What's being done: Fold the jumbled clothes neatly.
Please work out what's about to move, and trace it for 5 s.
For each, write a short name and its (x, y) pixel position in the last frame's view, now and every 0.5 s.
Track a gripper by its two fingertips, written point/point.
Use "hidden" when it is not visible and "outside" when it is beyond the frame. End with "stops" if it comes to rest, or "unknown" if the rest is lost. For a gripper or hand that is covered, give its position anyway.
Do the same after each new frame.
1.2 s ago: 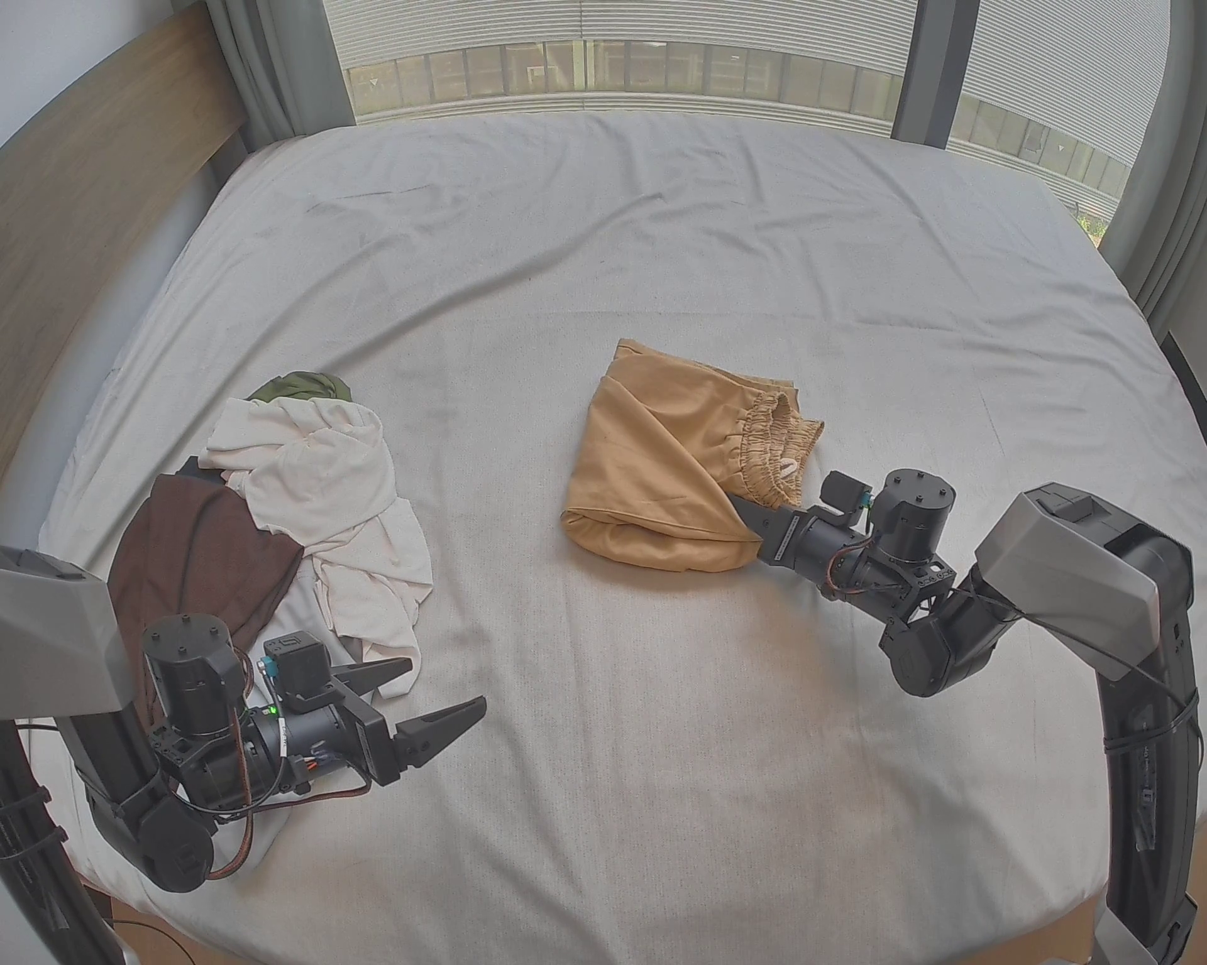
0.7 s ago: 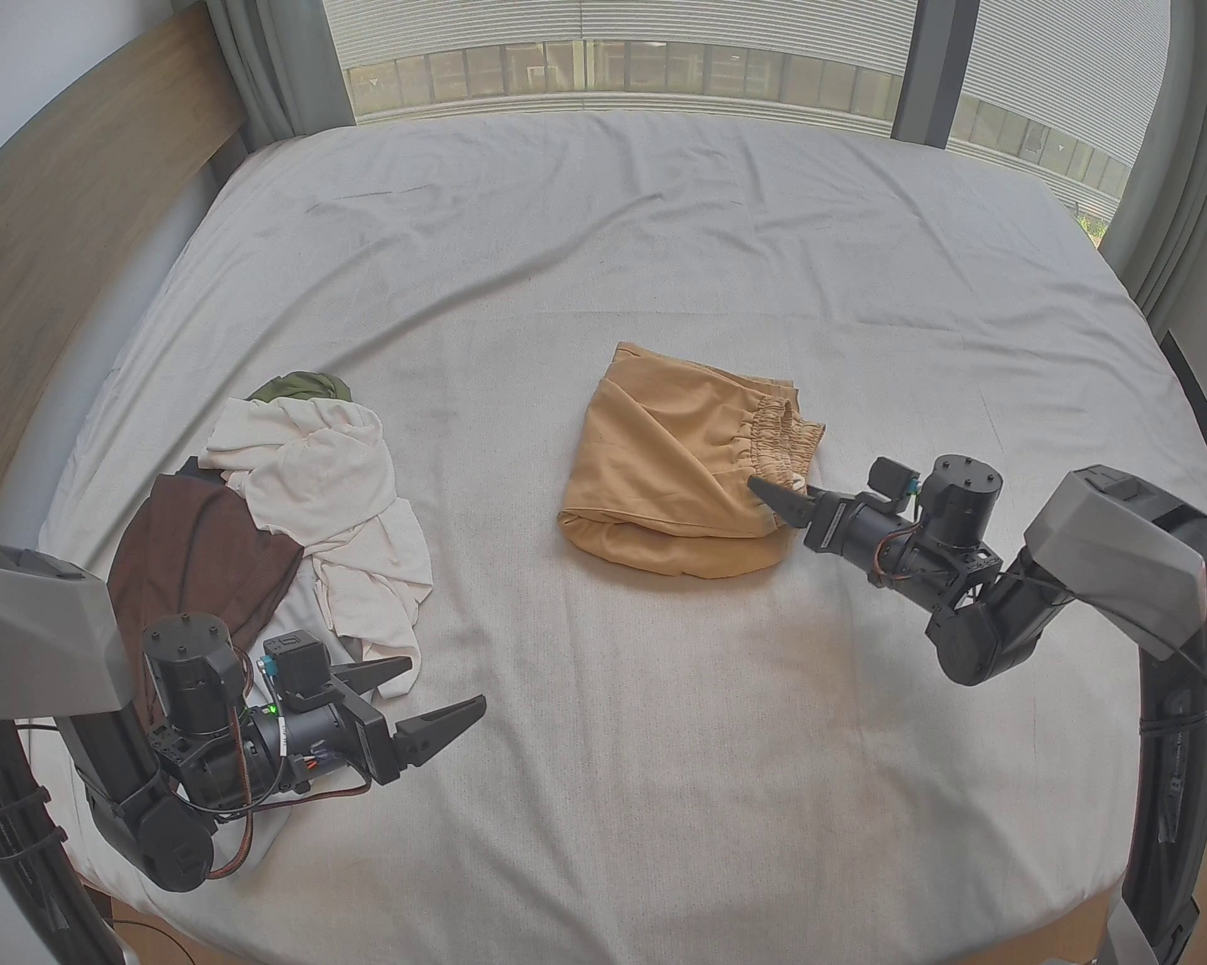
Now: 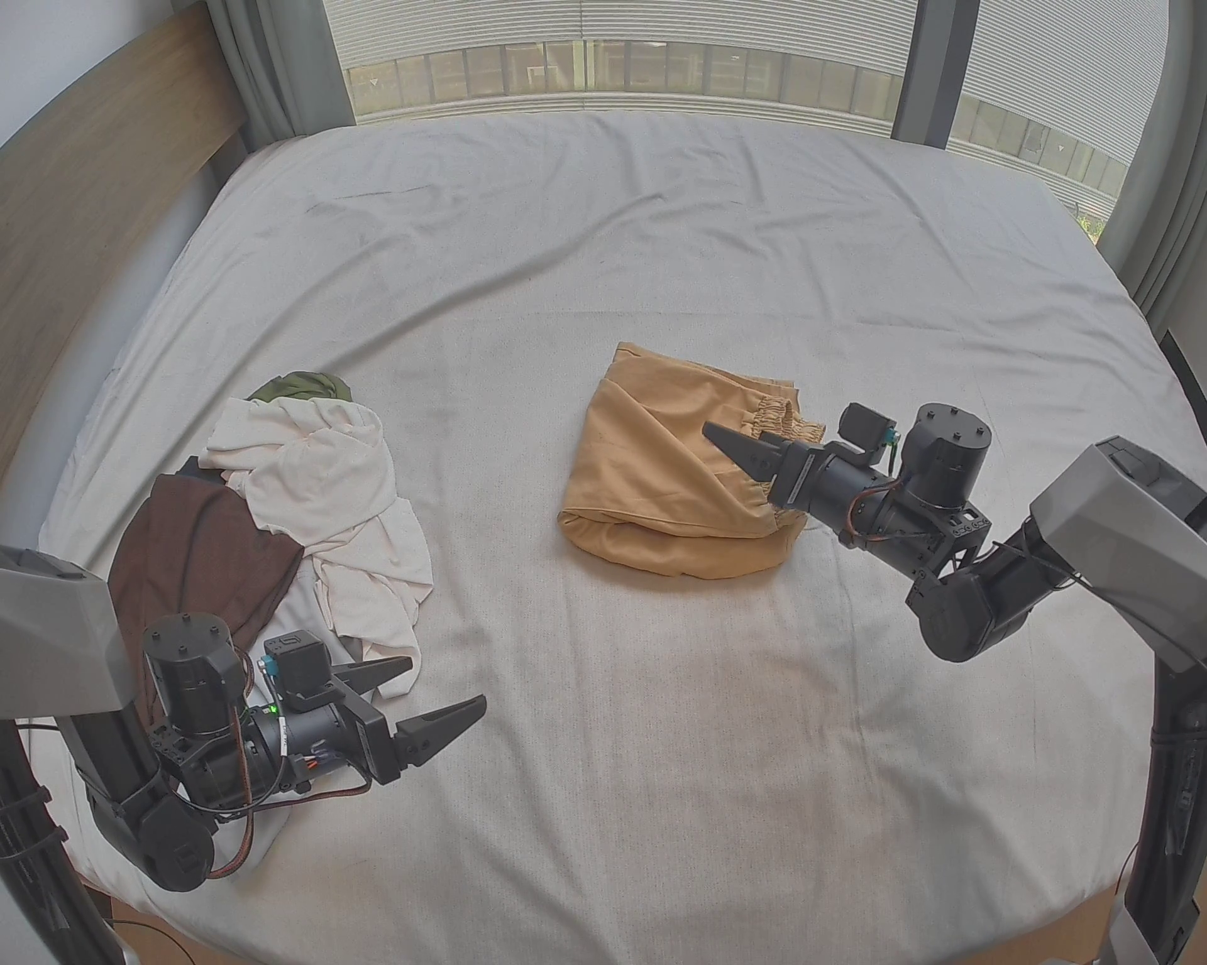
robot's left gripper: (410, 661)/(481, 702) (410, 660)/(480, 700) (393, 615)/(464, 663) (265, 578)/(318, 673) (168, 742)/(214, 855) (128, 821)/(195, 901) (60, 803)/(139, 857) stops
robot's right gripper: (710, 422)/(765, 431) (711, 479)/(768, 484) (782, 444)/(840, 448) (1004, 493)/(1042, 475) (1148, 647)/(1173, 602) (1138, 791)/(1197, 750) (1146, 798)/outside (1150, 793)/outside (1144, 800)/(1206, 753) stops

